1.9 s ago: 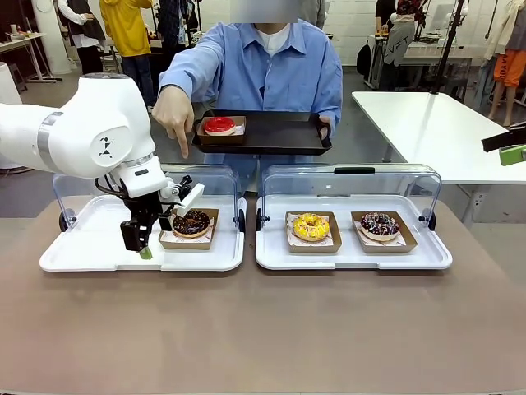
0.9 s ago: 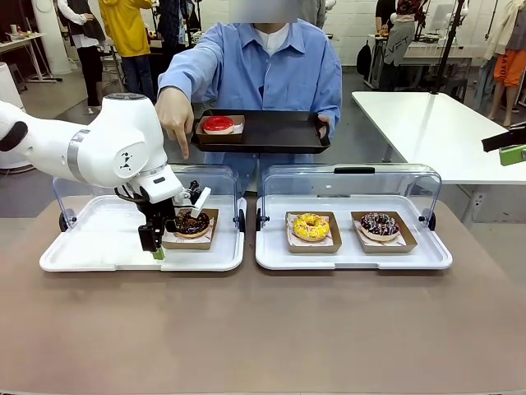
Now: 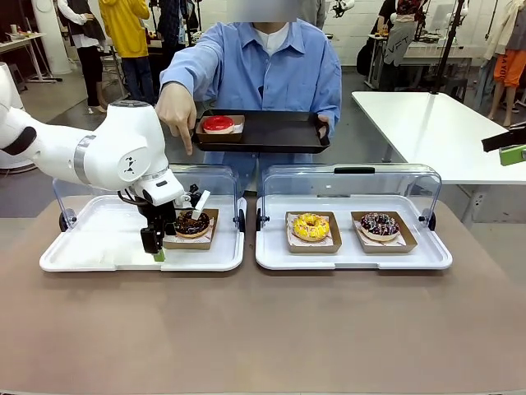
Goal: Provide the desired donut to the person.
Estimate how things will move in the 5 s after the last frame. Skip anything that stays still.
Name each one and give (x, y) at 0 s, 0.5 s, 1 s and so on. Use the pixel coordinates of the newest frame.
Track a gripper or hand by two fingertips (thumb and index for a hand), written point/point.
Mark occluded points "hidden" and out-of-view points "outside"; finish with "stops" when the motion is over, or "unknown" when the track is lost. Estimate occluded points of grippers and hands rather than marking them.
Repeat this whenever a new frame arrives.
chocolate donut in brown paper box: (189, 228) (189, 228) (188, 230) (186, 235) (184, 239) (175, 209) (170, 185) (172, 175) (173, 175) (173, 174) (189, 160)
black serving tray: (262, 131) (262, 130) (263, 131) (263, 132) (263, 132) (261, 130) (258, 129) (254, 132) (251, 141) (250, 145) (248, 146)
red glazed donut in brown paper box: (220, 128) (220, 128) (221, 129) (221, 130) (222, 130) (219, 127) (216, 125) (208, 129) (202, 139) (201, 143) (200, 143)
hand on the left: (191, 128)/(190, 154) (191, 127)/(189, 152) (192, 128)/(191, 154) (189, 125)/(190, 142) (186, 122)/(189, 130) (194, 113)/(193, 127) (198, 109)/(192, 126) (191, 115)/(183, 131) (184, 121)/(176, 138) stops
hand on the right: (319, 116)/(321, 135) (319, 115)/(321, 134) (320, 116)/(321, 135) (321, 117)/(322, 136) (321, 118)/(323, 137) (319, 116)/(321, 135) (318, 113)/(321, 133) (318, 115)/(321, 136) (320, 121)/(322, 144) (320, 125)/(323, 148) (319, 125)/(322, 149)
robot's left gripper: (161, 259)/(172, 236) (165, 257)/(172, 241) (168, 252)/(170, 248) (168, 249)/(168, 249) (158, 247)/(158, 247) (141, 217)/(141, 217) (137, 186)/(138, 186) (138, 183)/(138, 183) (139, 183)/(139, 183) (139, 183)/(139, 183) (145, 157)/(145, 156)

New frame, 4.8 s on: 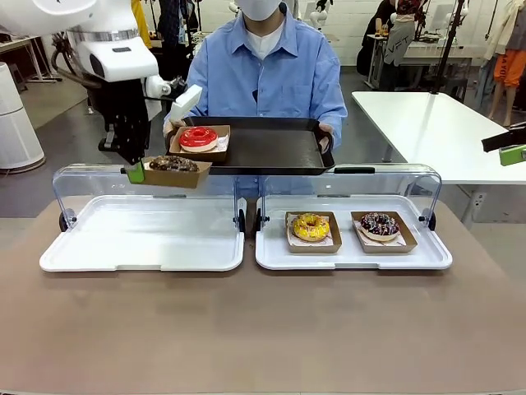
chocolate donut in brown paper box: (174, 171) (211, 143) (244, 122) (262, 134) (267, 143) (264, 151) (264, 149) (265, 147) (263, 147) (271, 137) (298, 124)
black serving tray: (249, 146) (247, 146) (245, 147) (244, 148) (243, 149) (242, 150) (242, 149) (242, 147) (241, 147) (250, 139) (277, 129)
red glazed donut in brown paper box: (201, 143) (198, 143) (196, 143) (195, 144) (194, 145) (194, 146) (194, 146) (194, 145) (192, 145) (201, 136) (236, 126)
hand on the left: (184, 123)/(174, 140) (182, 123)/(172, 140) (181, 124)/(170, 141) (181, 125)/(169, 142) (180, 127)/(168, 143) (179, 128)/(167, 144) (179, 128)/(167, 144) (179, 128)/(168, 144) (177, 128)/(167, 144) (181, 122)/(174, 138) (210, 117)/(210, 132)
hand on the right: (320, 125)/(322, 149) (319, 126)/(321, 149) (318, 127)/(320, 150) (317, 129)/(319, 151) (317, 129)/(319, 152) (316, 129)/(318, 153) (315, 128)/(318, 151) (315, 128)/(317, 150) (313, 127)/(315, 150) (317, 119)/(320, 141) (331, 108)/(331, 125)
robot's left gripper: (140, 178)/(140, 178) (167, 129)/(167, 129) (225, 126)/(225, 126) (250, 137)/(250, 137) (249, 151)/(250, 147) (248, 154)/(251, 144) (247, 155)/(252, 138) (246, 153)/(251, 133) (217, 140)/(226, 121) (138, 160)/(154, 135) (92, 180)/(110, 152)

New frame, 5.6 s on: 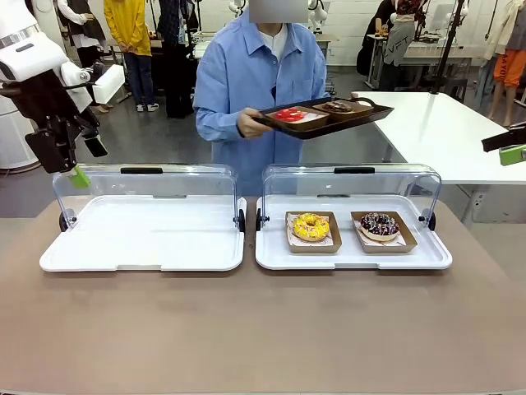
chocolate donut in brown paper box: (342, 109) (374, 102) (393, 105) (419, 115) (438, 123) (451, 131) stops
black serving tray: (322, 118) (360, 111) (388, 114) (420, 123) (438, 131) (448, 140) stops
red glazed donut in brown paper box: (296, 118) (358, 116) (398, 119) (435, 130) (454, 139) (466, 147) stops
hand on the left: (263, 116)/(272, 129) (334, 118)/(340, 126) (381, 124)/(386, 131) (426, 138)/(429, 144) (451, 149)/(451, 155) (464, 155)/(473, 164) (462, 158)/(470, 167) stops
hand on the right: (353, 93)/(349, 105) (358, 87)/(358, 97) (368, 91)/(369, 100) (391, 102)/(390, 110) (411, 111)/(408, 118) (424, 119)/(424, 126) (425, 123)/(425, 129) stops
robot's left gripper: (85, 185)/(103, 157) (85, 184)/(103, 156) (71, 179)/(92, 153) (3, 164)/(36, 137) outside/(0, 163) outside outside stops

